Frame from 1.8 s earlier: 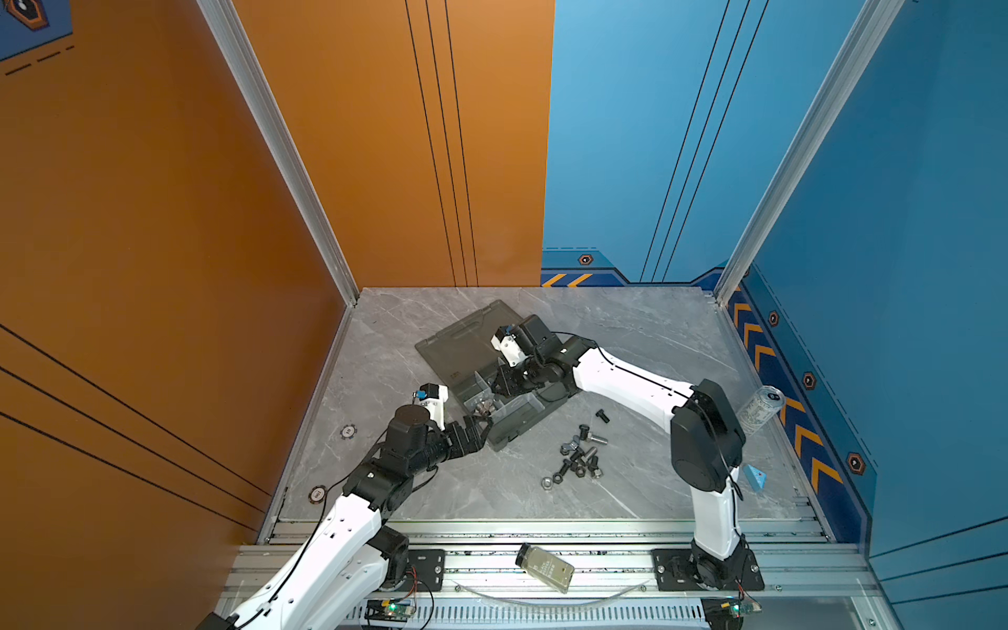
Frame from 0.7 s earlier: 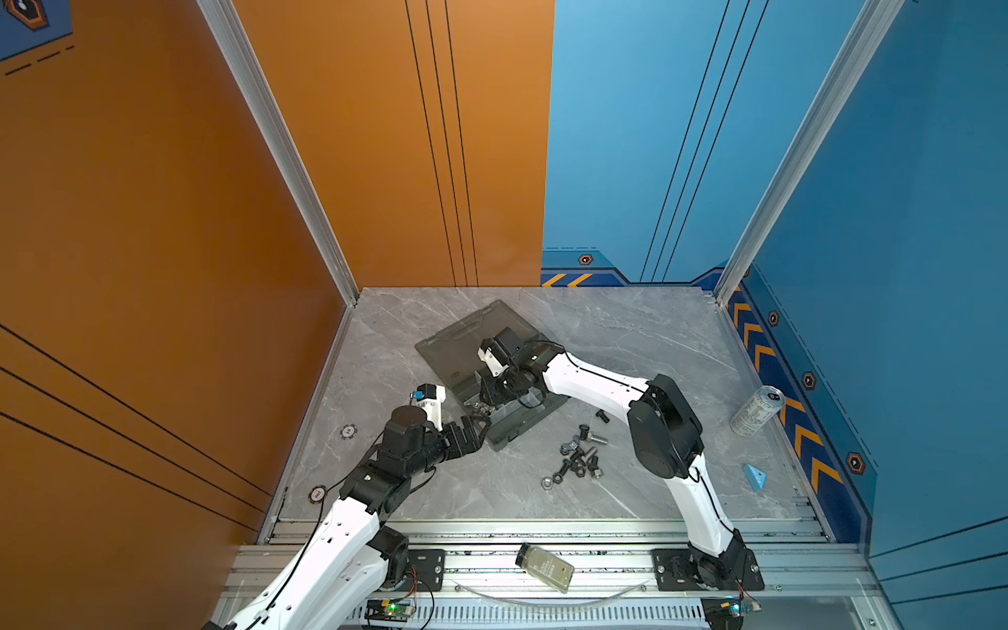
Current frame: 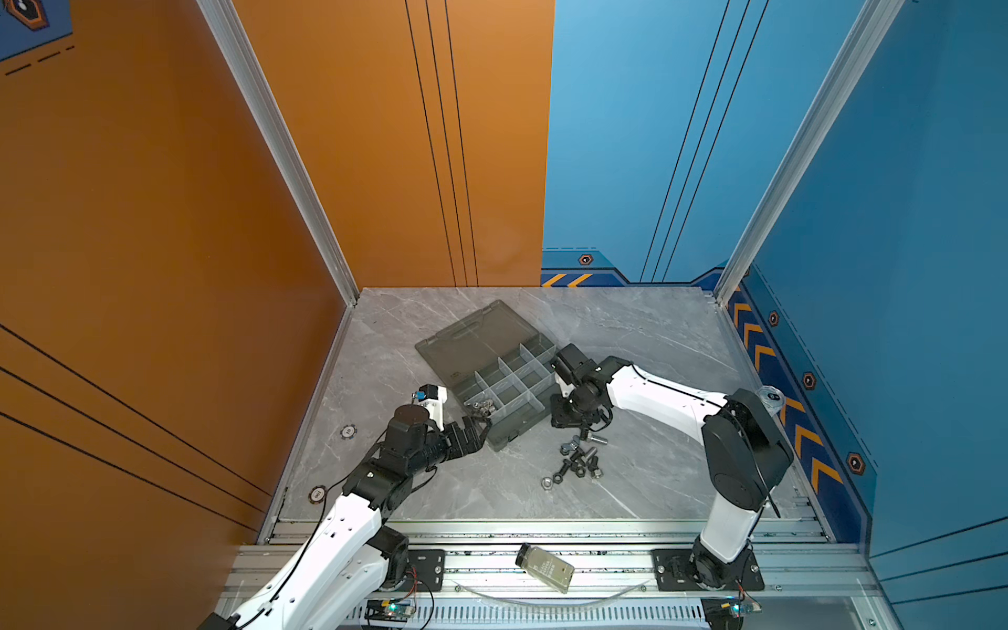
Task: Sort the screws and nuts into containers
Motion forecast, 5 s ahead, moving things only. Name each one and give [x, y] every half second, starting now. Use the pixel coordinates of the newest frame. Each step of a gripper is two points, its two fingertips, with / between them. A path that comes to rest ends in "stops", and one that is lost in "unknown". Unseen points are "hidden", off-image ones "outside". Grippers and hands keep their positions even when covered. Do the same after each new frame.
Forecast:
silver wing nut: [569, 447] [569, 447] [568, 448] [567, 449] [566, 449] [565, 448] [565, 447] hidden hidden hidden [488, 405]
robot's right gripper: [553, 423]/[566, 423] [566, 438]/[580, 438] [565, 445]/[578, 446] [562, 444]/[575, 445] [555, 441]/[568, 442] [553, 439]/[566, 439] [559, 439]/[564, 439] [554, 429]/[558, 428] [497, 393]/[502, 391] [486, 395]/[490, 394] [485, 400]/[494, 396]

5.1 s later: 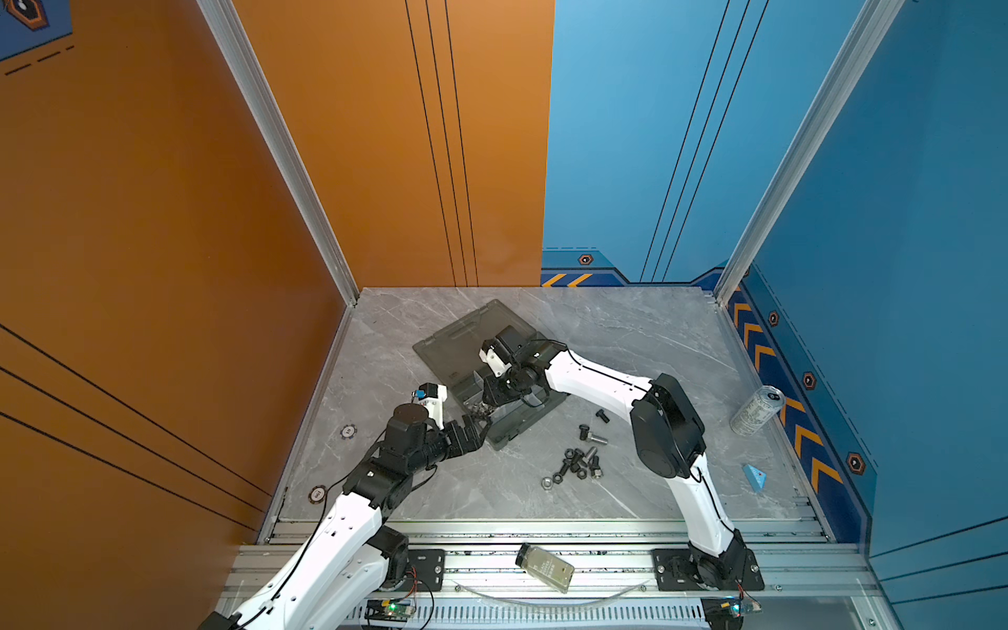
robot's right gripper: [485, 400]/[495, 396] [512, 399]/[524, 395] [555, 422]/[568, 418] [573, 431]/[587, 428] [556, 453]/[568, 447] [542, 475]/[552, 465] [539, 485]/[547, 472] [541, 489]/[548, 475] stops

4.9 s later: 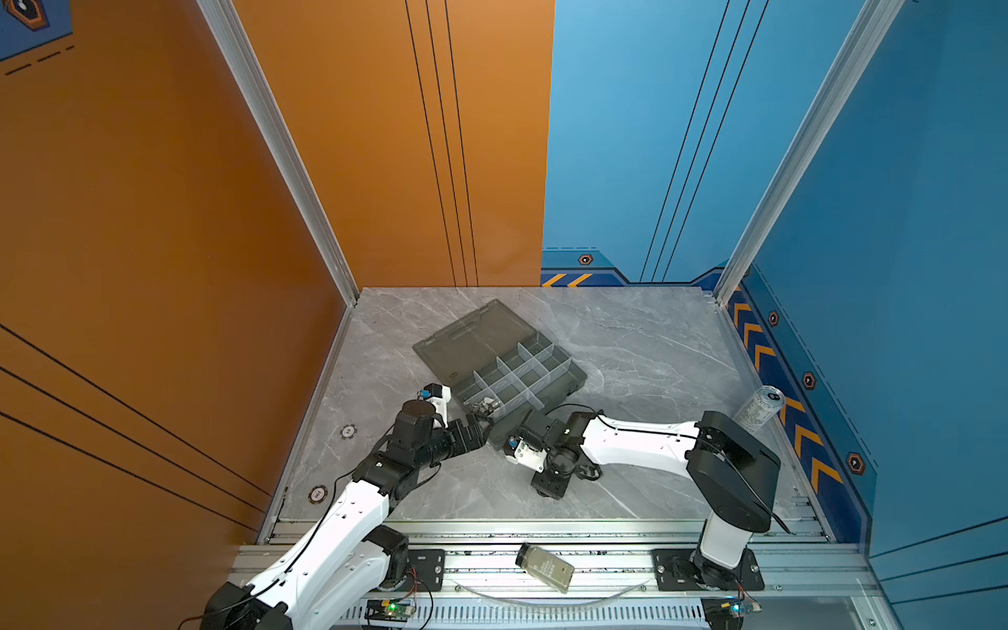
robot's right gripper: [542, 494]/[549, 478] [543, 494]/[549, 479] [546, 493]/[549, 484] [546, 487]/[550, 479] [539, 441]/[544, 435] [537, 419]/[543, 414] [519, 397]/[525, 393] [510, 384]/[517, 381] [505, 387]/[515, 381] [519, 390]/[532, 383] [581, 445]/[600, 442]

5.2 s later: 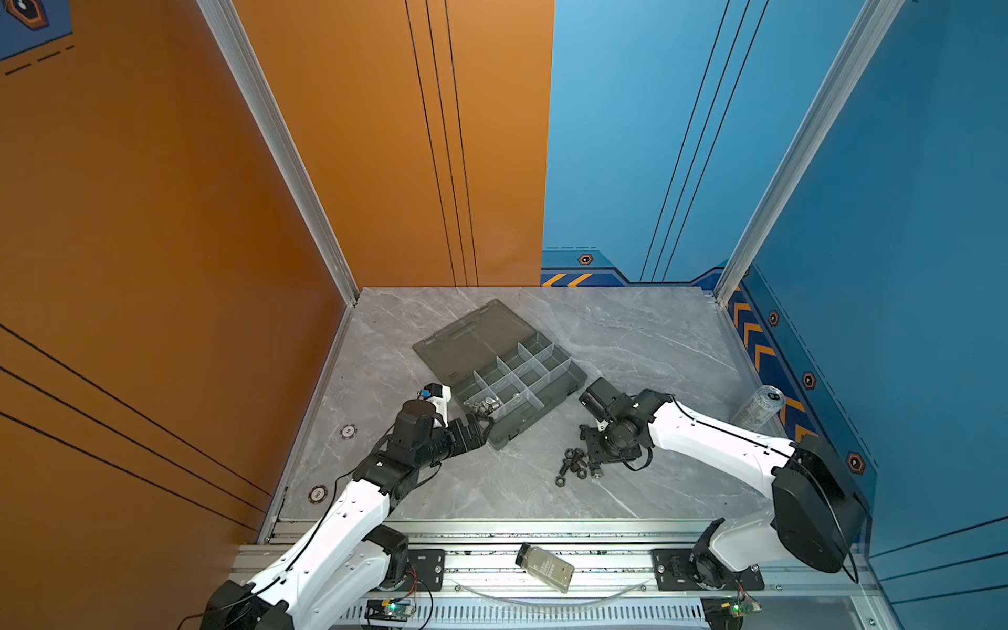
robot's right gripper: [590, 457]/[609, 456] [591, 469]/[610, 467] [589, 472]/[606, 471] [591, 476]/[603, 475] [590, 468]/[600, 468] [551, 406]/[560, 404] [525, 383]/[533, 382] [506, 387]/[514, 386] [501, 392]/[509, 390] [500, 393]/[514, 390] [515, 386]/[530, 382]

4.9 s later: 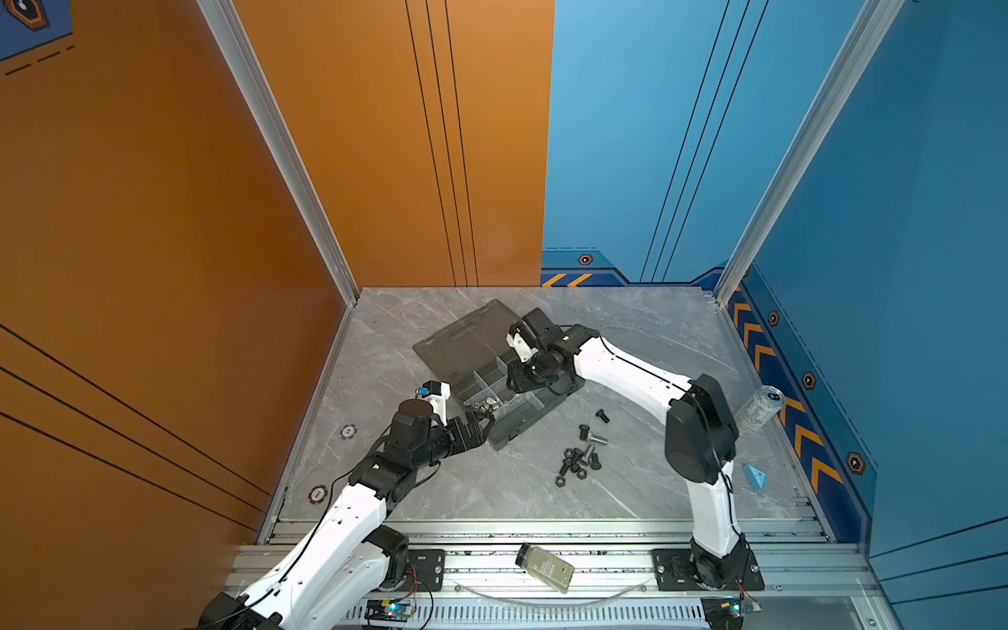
robot's right gripper: [509, 387]/[523, 383] [557, 429]/[573, 425] [577, 454]/[594, 450] [566, 473]/[583, 467] [557, 483]/[574, 476] [550, 484]/[566, 476] [553, 485]/[567, 478] [556, 484]/[563, 479] [553, 463]/[559, 460] [534, 375]/[540, 373] [527, 366]/[533, 365]

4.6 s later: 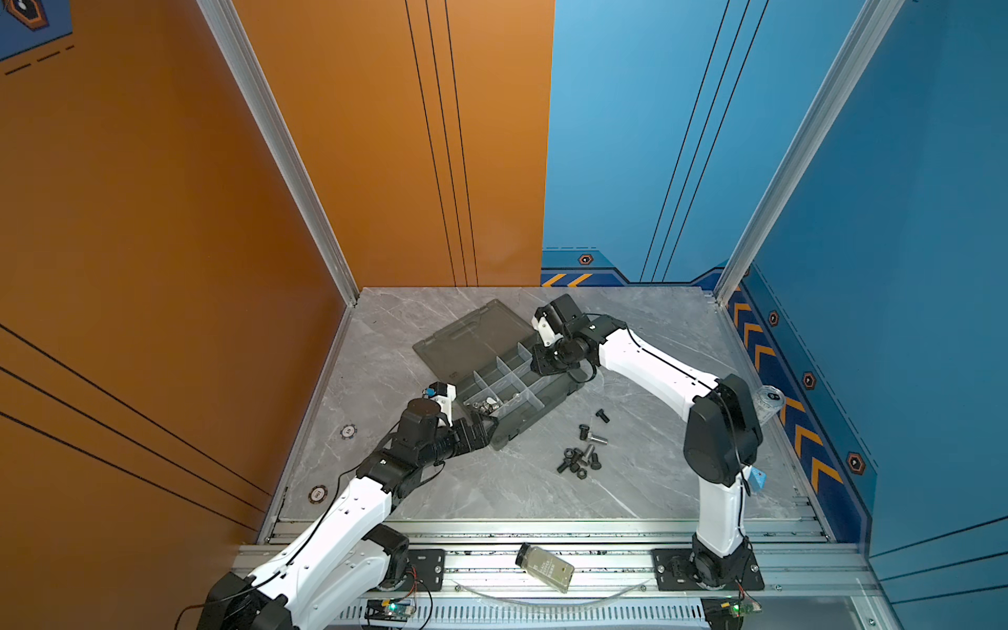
robot's right gripper: [533, 368]/[539, 367] [527, 368]/[533, 367] [524, 369]/[537, 367] [552, 389]/[567, 387] [584, 449]/[599, 446] [571, 467]/[586, 464] [571, 471]/[586, 467] [573, 476]/[588, 472] [578, 475]/[586, 473] [577, 455]/[584, 454] [558, 397]/[565, 396]

